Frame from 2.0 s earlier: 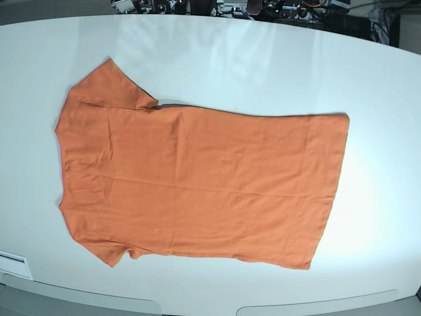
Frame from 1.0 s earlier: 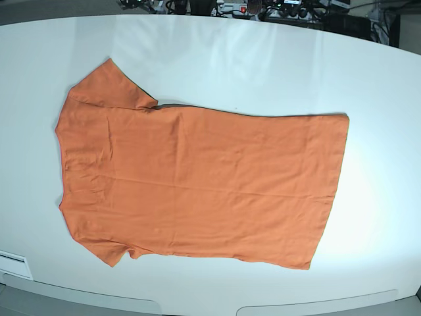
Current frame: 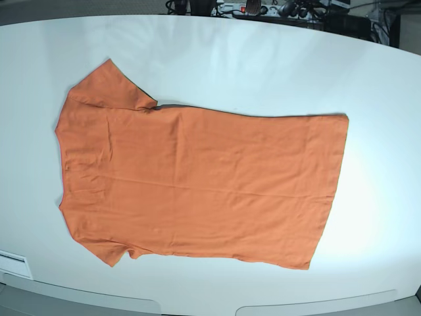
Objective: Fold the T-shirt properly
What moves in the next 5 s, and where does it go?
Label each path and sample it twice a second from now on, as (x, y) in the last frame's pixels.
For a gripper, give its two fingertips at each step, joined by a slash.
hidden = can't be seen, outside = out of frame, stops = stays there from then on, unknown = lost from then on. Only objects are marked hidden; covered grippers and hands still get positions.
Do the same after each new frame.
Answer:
orange T-shirt: (191, 176) (191, 176) (191, 176) (191, 176) (191, 176) (191, 176) (191, 176) (191, 177) (190, 178) (190, 176) (188, 160)
robot's left gripper: outside (297, 30)/(297, 29) (318, 83)/(318, 82) (335, 108)/(331, 95) (311, 110)/(311, 88) (339, 108)/(341, 86) (322, 112)/(323, 97) (324, 112)/(324, 111) (325, 114)/(325, 113) (324, 114)/(324, 113) (324, 104)/(324, 103)
robot's right gripper: outside outside (78, 46)/(77, 47) (103, 59)/(101, 60) (105, 57)/(104, 58) (105, 57)/(104, 58) (106, 58)/(105, 59) (109, 61)/(97, 69) (113, 63)/(98, 74) (105, 71)/(104, 72) (88, 58)/(86, 59)

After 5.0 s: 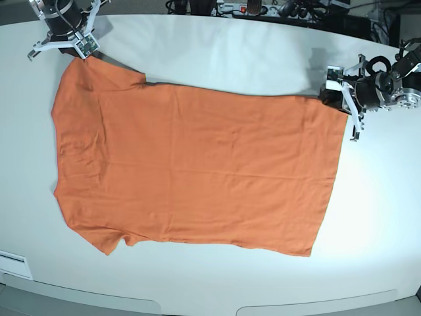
orange T-shirt: (188, 160) (170, 130) (180, 107) (178, 121) (177, 128) (176, 132) (177, 134) (178, 134) (178, 134) (173, 116) (168, 93)
robot's left gripper: (324, 104)/(324, 103) (313, 82)/(313, 80) (323, 38)/(323, 37) (317, 86)/(317, 84) (305, 119)/(305, 118) (314, 148)/(313, 147) (305, 140)/(304, 139) (306, 146)/(303, 142) (287, 123)/(287, 123) (277, 85)/(277, 84) (276, 61)/(276, 61)
robot's right gripper: (88, 58)/(86, 59) (68, 18)/(66, 20) (66, 9)/(65, 10) (48, 38)/(46, 39) (58, 81)/(56, 82) (65, 100)/(63, 101) (69, 114)/(67, 115) (57, 119)/(48, 123) (75, 99)/(74, 100) (80, 67)/(80, 68) (61, 36)/(61, 37)

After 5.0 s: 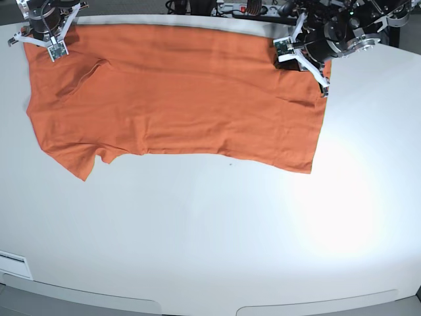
orange T-shirt: (168, 93) (161, 89) (159, 88) (159, 88) (160, 88) (162, 89) (165, 91) (167, 93) (167, 93) (167, 93) (170, 103)
robot's left gripper: (276, 61)/(276, 61) (279, 71)/(278, 70) (296, 119)/(296, 119) (351, 169)/(350, 169) (323, 162)/(308, 159) (293, 161)/(279, 158) (282, 148)/(281, 147) (286, 153)/(286, 153) (284, 149)/(284, 149) stops
robot's right gripper: (61, 36)/(61, 37) (48, 42)/(48, 42) (40, 74)/(39, 74) (40, 73)/(39, 74) (40, 73)/(39, 74) (40, 73)/(39, 74) (40, 75)/(39, 76) (69, 146)/(47, 153) (71, 192)/(56, 192) (82, 171)/(71, 168) (79, 167)/(78, 166)

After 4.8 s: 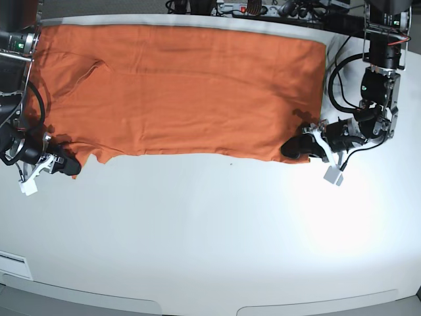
orange T-shirt: (168, 93) (172, 118) (178, 140) (180, 164) (179, 162) (177, 151) (175, 144) (173, 139) (169, 139) (175, 141) (183, 143)
robot's left gripper: (284, 149)/(284, 149) (285, 163)/(285, 162) (292, 200)/(291, 200) (286, 232)/(286, 232) (288, 212)/(288, 212) (296, 204)/(296, 204) (307, 189)/(307, 189) (306, 180)/(306, 180) (308, 165)/(299, 161) (321, 174)/(321, 174) (333, 182)/(333, 182)
robot's right gripper: (84, 164)/(77, 162) (74, 184)/(72, 184) (75, 219)/(73, 219) (86, 236)/(84, 236) (84, 223)/(82, 223) (72, 201)/(70, 202) (69, 185)/(68, 186) (74, 172)/(72, 173) (77, 161)/(63, 167) (73, 186)/(72, 187) (84, 165)/(84, 166)

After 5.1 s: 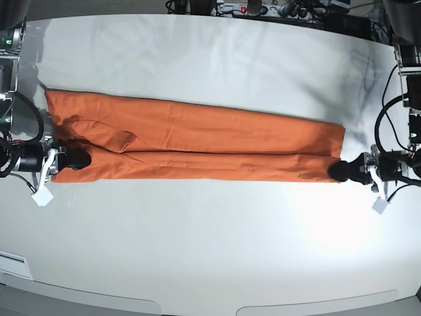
orange T-shirt: (184, 143) (184, 142) (189, 143) (179, 148) (165, 148) (161, 147) (160, 147) (160, 147) (162, 148) (168, 148) (168, 149)
robot's left gripper: (332, 176)/(332, 176) (335, 167)/(325, 167) (336, 167)/(325, 166) (363, 191)/(354, 192) (353, 163)/(345, 166) (320, 159)/(311, 162) (293, 164)/(284, 167) (287, 163)/(286, 163) (290, 165)/(289, 165) (303, 165)/(302, 166) (289, 174)/(288, 174)
robot's right gripper: (90, 164)/(89, 165) (92, 160)/(92, 160) (99, 149)/(98, 149) (94, 152)/(93, 152) (71, 154)/(70, 154) (41, 159)/(40, 158) (35, 159)/(34, 159) (39, 165)/(39, 165) (56, 155)/(56, 155) (66, 151)/(65, 151) (66, 151)/(65, 151)

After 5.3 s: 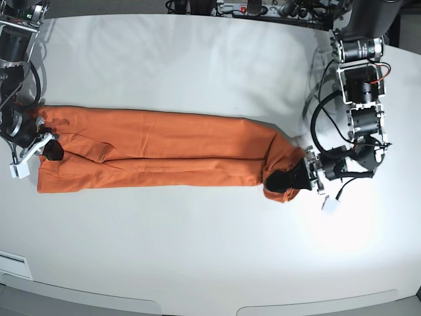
orange T-shirt: (165, 149) (142, 151) (135, 150) (135, 149) (135, 149) (135, 149) (135, 149) (135, 149) (135, 149) (127, 148) (131, 148)
robot's left gripper: (271, 185)/(271, 185) (213, 191)/(212, 191) (192, 190)/(190, 190) (193, 181)/(189, 180) (179, 184)/(177, 186) (178, 194)/(176, 195) (178, 201)/(175, 202) (210, 222)/(210, 222) (183, 170)/(183, 170) (141, 151)/(141, 151) (170, 179)/(170, 179)

